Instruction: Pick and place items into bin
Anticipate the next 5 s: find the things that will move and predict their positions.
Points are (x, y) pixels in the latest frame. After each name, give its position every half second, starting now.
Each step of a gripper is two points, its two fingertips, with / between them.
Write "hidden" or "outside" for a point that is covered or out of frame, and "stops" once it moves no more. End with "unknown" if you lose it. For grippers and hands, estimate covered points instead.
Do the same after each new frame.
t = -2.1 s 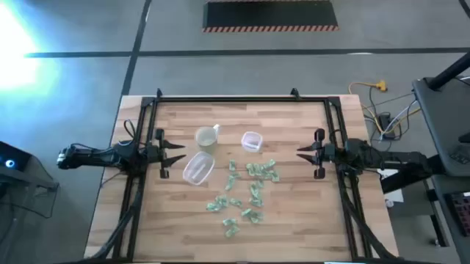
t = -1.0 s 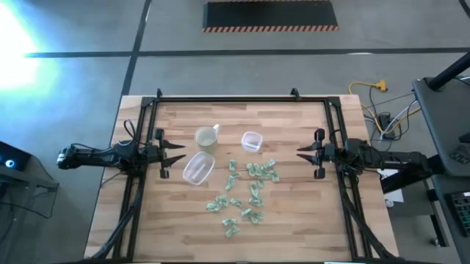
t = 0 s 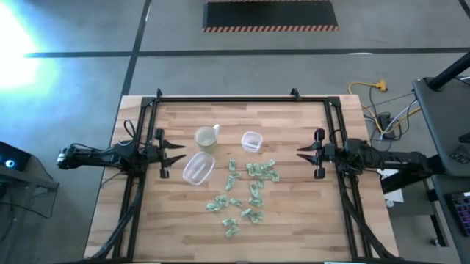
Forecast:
robot's left gripper: (186, 148)/(186, 155) (186, 148)/(186, 155) (186, 148)/(186, 155) (186, 148)/(186, 155) (185, 148)/(186, 155) (186, 148)/(186, 155) (181, 142)/(182, 149) (188, 167)/(185, 174) (192, 167)/(190, 175) (211, 163)/(210, 171) (216, 163)/(214, 170)
robot's right gripper: (296, 154)/(297, 151) (296, 154)/(297, 151) (296, 154)/(297, 151) (297, 153)/(297, 150) (297, 153)/(297, 150) (297, 153)/(297, 150) (299, 151)/(299, 148) (300, 159)/(299, 156) (302, 156)/(301, 153) (308, 151)/(308, 148) (300, 150)/(299, 147)

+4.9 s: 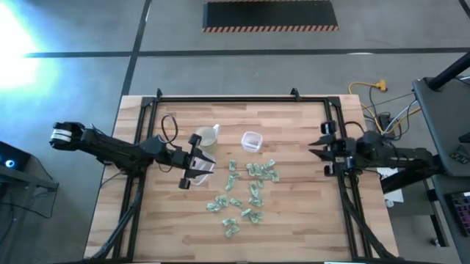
robot's left gripper: (216, 163)/(214, 171) (217, 169)/(214, 177) (218, 181)/(215, 189) stops
robot's right gripper: (306, 149)/(306, 145) (279, 164)/(278, 161) (275, 175)/(274, 172) (277, 176)/(276, 173) (277, 177)/(278, 172) (276, 181)/(276, 175) (275, 184)/(275, 179) (275, 183)/(275, 179) (276, 183)/(275, 176) (276, 182)/(276, 175) (276, 179)/(276, 178)

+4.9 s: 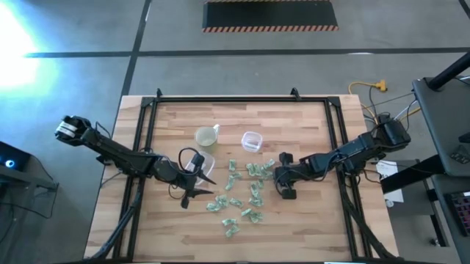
green wrapped candy: (275, 176) (277, 175) (270, 167) (262, 148) (253, 137) (251, 142) stops
robot's left gripper: (216, 184)/(213, 191) (216, 184)/(213, 191) (216, 184)/(214, 191) (217, 184)/(214, 191) (217, 183)/(215, 190) (217, 183)/(215, 190) (214, 191)/(211, 197) (222, 197)/(219, 203) (225, 197)/(223, 204) (222, 198)/(220, 204) (221, 199)/(219, 204)
robot's right gripper: (276, 179)/(276, 178) (280, 177)/(280, 177) (270, 167)/(270, 166) (259, 144)/(259, 144) (253, 141)/(253, 141) (253, 142)/(254, 139) (258, 152)/(257, 146) (267, 160)/(266, 155) (272, 159)/(271, 154) stops

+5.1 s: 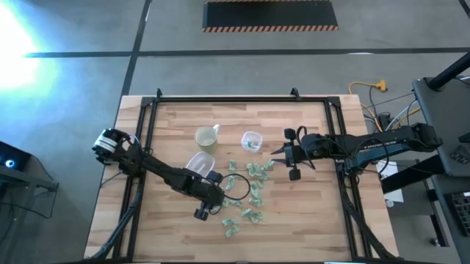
robot's left gripper: (220, 200)/(219, 204) (221, 201)/(220, 203) (220, 202)/(219, 204) (223, 200)/(223, 200) (227, 191)/(227, 191) (209, 177)/(209, 177) (203, 173)/(203, 173) (197, 170)/(197, 171) (198, 170)/(200, 175) stops

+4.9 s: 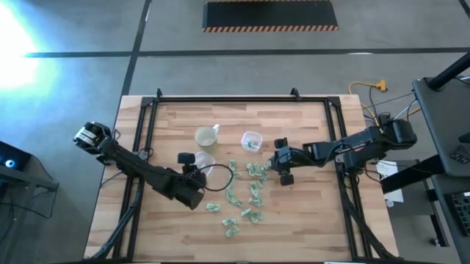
green wrapped candy: (269, 164) (269, 164) (269, 164) (268, 162) (261, 153) (255, 143) stops
robot's left gripper: (201, 169)/(202, 175) (202, 170)/(203, 176) (202, 170)/(203, 176) (202, 170)/(203, 176) (202, 170)/(203, 176) (204, 170)/(205, 176) (205, 171)/(205, 177) (207, 172)/(207, 178) (213, 186)/(212, 192) (217, 198)/(216, 204) (217, 208)/(215, 214)
robot's right gripper: (270, 167)/(269, 161) (271, 165)/(270, 160) (272, 164)/(271, 159) (272, 161)/(272, 161) (263, 155)/(263, 155) (256, 140)/(256, 140) (254, 140)/(254, 140) (255, 142)/(255, 137) (264, 149)/(264, 145) (267, 152)/(267, 148) (268, 152)/(268, 149)

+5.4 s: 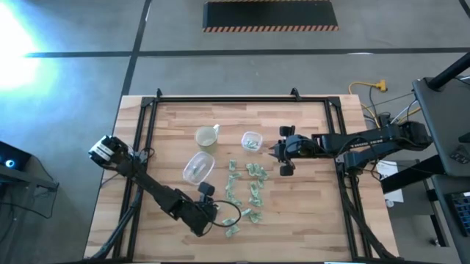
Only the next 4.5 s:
green wrapped candy: (213, 207) (213, 207) (214, 207) (208, 192) (202, 176) (198, 167) stops
robot's left gripper: (217, 207)/(216, 212) (217, 206)/(216, 212) (217, 208)/(217, 208) (221, 193)/(221, 193) (202, 171)/(202, 171) (200, 169)/(200, 169) (200, 170)/(200, 170) (198, 169)/(199, 173) (203, 166)/(204, 172) (197, 155)/(199, 162)
robot's right gripper: (270, 154)/(270, 150) (270, 154)/(270, 151) (270, 154)/(270, 151) (270, 155)/(270, 151) (270, 154)/(270, 151) (270, 154)/(270, 152) (270, 156)/(270, 153) (270, 157)/(270, 154) (269, 168)/(268, 165) (263, 174)/(263, 171)

